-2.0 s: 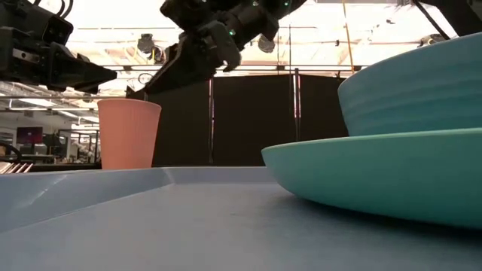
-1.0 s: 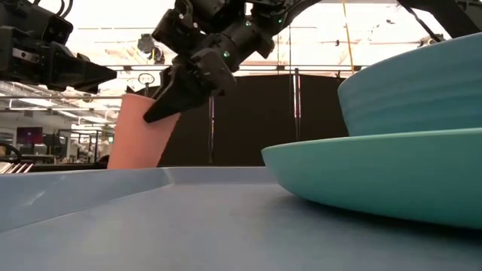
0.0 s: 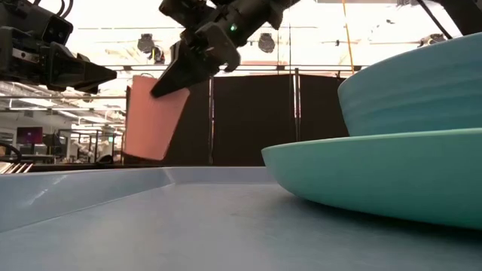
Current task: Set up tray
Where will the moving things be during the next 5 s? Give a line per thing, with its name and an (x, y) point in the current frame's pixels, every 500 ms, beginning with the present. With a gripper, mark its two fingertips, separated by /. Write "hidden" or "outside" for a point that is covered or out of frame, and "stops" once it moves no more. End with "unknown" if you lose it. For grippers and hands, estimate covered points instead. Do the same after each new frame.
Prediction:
pink cup: (154, 119) (219, 60) (293, 42) (370, 60) hidden hidden hidden hidden hidden hidden hidden
green plate: (388, 176) (388, 176) (388, 176) (388, 176) (388, 176) (388, 176) (386, 176) (377, 178) stops
blue ribbed bowl: (418, 99) (418, 99) (418, 99) (418, 99) (418, 99) (418, 99) (417, 98) (412, 90) stops
robot's right gripper: (152, 83)/(152, 83) (214, 25)/(214, 25) (291, 13)/(290, 13) (364, 48)/(364, 48) (427, 60)/(427, 60) (471, 96)/(471, 96) (476, 112)/(476, 112) (466, 107)/(466, 107) (478, 104)/(478, 104) (478, 107)/(478, 107) (477, 103)/(477, 103)

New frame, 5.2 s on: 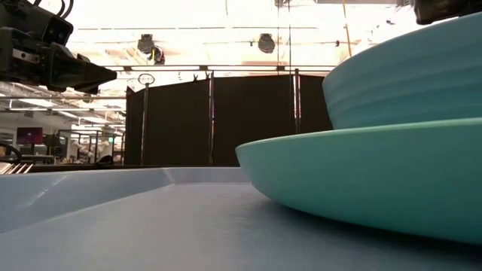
robot's right gripper: (477, 103)/(477, 104) (477, 100)/(476, 106) (477, 100)/(476, 106) (475, 85)/(473, 93) (458, 80)/(457, 86) (417, 54)/(417, 62) outside/(320, 4) outside outside outside/(202, 4) (199, 13)/(193, 17)

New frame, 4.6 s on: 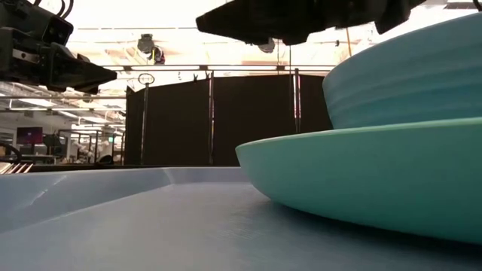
robot's left gripper: (117, 76)/(112, 75) (117, 76)/(112, 74) (117, 76)/(112, 74) (117, 76)/(112, 74) (117, 64)/(113, 60) (121, 52)/(118, 46) (119, 49)/(115, 42) (125, 51)/(123, 45) (110, 62)/(109, 56) (106, 65)/(107, 58) (102, 62)/(104, 54)
robot's right gripper: (203, 3)/(198, 10) (198, 2)/(192, 6) (192, 6)/(184, 9) outside outside outside outside outside (229, 26)/(231, 22) outside outside

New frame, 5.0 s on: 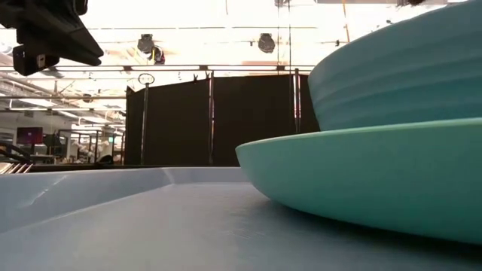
robot's left gripper: (102, 62)/(104, 54) (93, 85)/(95, 77) (79, 102)/(82, 95) outside outside outside outside outside outside outside outside

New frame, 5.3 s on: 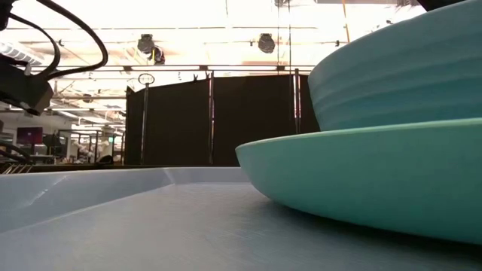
yellow cloth napkin: hidden hidden hidden hidden (23, 78) (42, 93) (77, 111) (107, 117) (135, 119) (149, 132) (152, 151)
robot's left gripper: outside outside outside outside (13, 71)/(12, 70) (91, 60)/(91, 59) (143, 61)/(143, 60) (168, 77)/(169, 76) (177, 84)/(178, 83) (190, 77)/(194, 69) (179, 81)/(182, 73)

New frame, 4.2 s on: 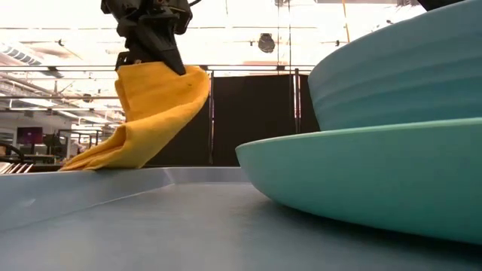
yellow cloth napkin: (147, 120) (150, 139) (154, 158) (157, 173) (157, 174) (155, 178) (148, 179) (146, 179) (146, 179) (146, 179) (142, 183)
robot's left gripper: (185, 79)/(186, 77) (189, 75)/(193, 66) (171, 117)/(171, 115) (177, 109)/(179, 79) (157, 166)/(143, 158) (155, 183)/(141, 187) (148, 189)/(145, 189) (177, 172)/(177, 169) (171, 132)/(171, 132) (167, 154)/(167, 154) (165, 223)/(165, 223)

